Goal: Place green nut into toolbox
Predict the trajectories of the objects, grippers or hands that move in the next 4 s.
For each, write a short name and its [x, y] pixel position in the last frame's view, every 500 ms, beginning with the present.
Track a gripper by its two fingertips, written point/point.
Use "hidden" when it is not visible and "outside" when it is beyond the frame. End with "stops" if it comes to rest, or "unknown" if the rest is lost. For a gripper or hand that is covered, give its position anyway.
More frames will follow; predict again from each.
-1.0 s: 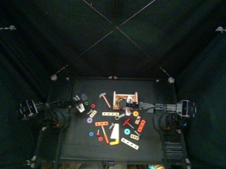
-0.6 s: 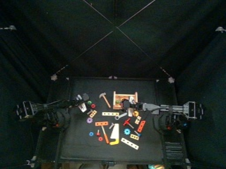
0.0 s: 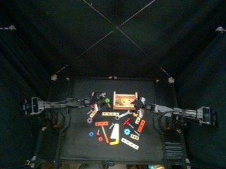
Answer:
green nut: [107, 101] [119, 99] [117, 100] [117, 101] [117, 101] [117, 101] [117, 101] [117, 103] [117, 104]
robot's left gripper: [107, 99]/[108, 105] [118, 97]/[120, 103] [118, 96]/[120, 103] [118, 96]/[120, 103] [118, 96]/[120, 103] [118, 96]/[120, 103] [118, 95]/[120, 103] [117, 95]/[119, 102] [113, 94]/[115, 101]

